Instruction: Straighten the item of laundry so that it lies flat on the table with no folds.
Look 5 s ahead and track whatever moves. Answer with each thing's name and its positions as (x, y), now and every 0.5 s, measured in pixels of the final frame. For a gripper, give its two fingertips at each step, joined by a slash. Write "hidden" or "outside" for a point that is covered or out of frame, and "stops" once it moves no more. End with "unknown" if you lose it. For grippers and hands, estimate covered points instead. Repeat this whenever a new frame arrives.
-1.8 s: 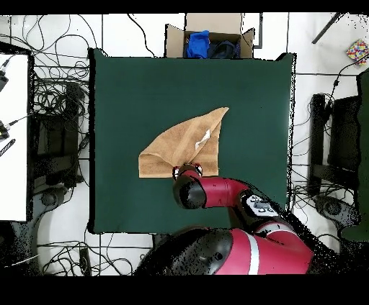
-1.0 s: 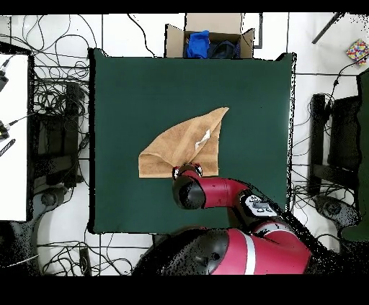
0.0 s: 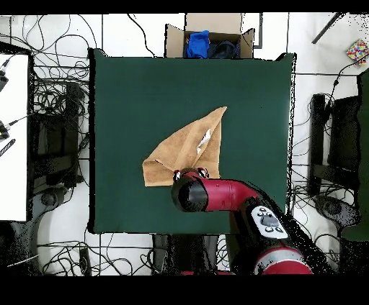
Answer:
gripper: (189, 169)/(189, 169) (191, 169)/(191, 169) (190, 169)/(190, 169) (173, 166)/(173, 166) (160, 163)/(160, 163) (155, 155)/(155, 155) (157, 144)/(157, 144) (157, 134)/(157, 134) (142, 133)/(142, 133) (134, 131)/(134, 131) (142, 129)/(142, 129)

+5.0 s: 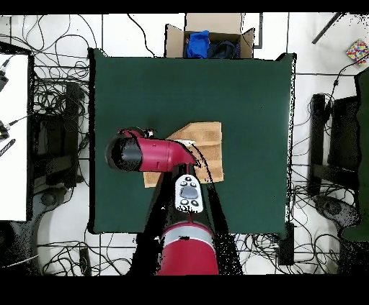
gripper: (142, 129)/(142, 129) (163, 129)/(163, 129) (172, 129)/(184, 128) (171, 132)/(183, 131) (169, 142)/(180, 141) (166, 154)/(177, 153) (157, 159)/(168, 158) (153, 160)/(164, 158) (153, 159)/(163, 157) (150, 152)/(160, 150) (155, 151)/(166, 150)

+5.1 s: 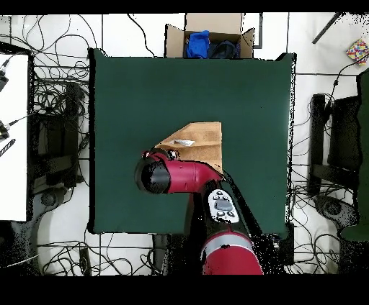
gripper: (157, 150)/(167, 149) (156, 151)/(166, 150) (146, 145)/(157, 144) (144, 146)/(155, 145) (143, 156)/(154, 154) (145, 161)/(155, 159) (150, 162)/(160, 161) stops

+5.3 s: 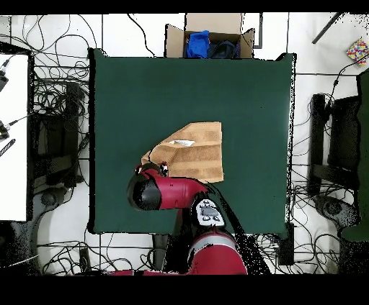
gripper: (150, 163)/(161, 162) (150, 167)/(160, 166) (149, 170)/(159, 169) (144, 171)/(154, 169) (142, 171)/(151, 169) (141, 168)/(151, 166) (141, 164)/(150, 162) (138, 159)/(148, 157) (140, 155)/(150, 153) (141, 155)/(151, 153) (142, 153)/(152, 151)

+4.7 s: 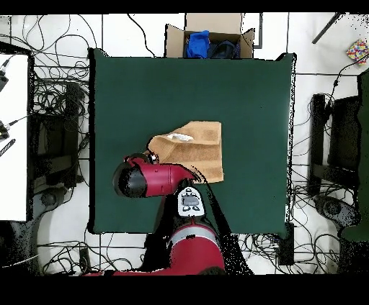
gripper: (140, 154)/(151, 152) (143, 153)/(154, 151) (144, 152)/(155, 151) (145, 152)/(155, 151) (145, 150)/(155, 151) (145, 147)/(156, 150) (151, 149)/(161, 153) (156, 154)/(166, 156) (157, 150)/(167, 150) (159, 148)/(170, 148) (153, 150)/(164, 149)

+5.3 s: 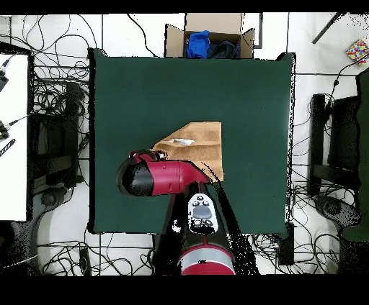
tan towel: (187, 157) (187, 157) (187, 157) (187, 157) (187, 157) (187, 156) (187, 156) (186, 155) (185, 154) (183, 153) (179, 150)
gripper: (147, 151)/(158, 150) (145, 156)/(156, 155) (147, 160)/(157, 159) (147, 160)/(157, 158) (147, 158)/(157, 157) (152, 155)/(152, 155) (151, 155)/(151, 155) (151, 154)/(151, 154) (151, 149)/(151, 149) (146, 139)/(146, 139) (130, 132)/(130, 132)

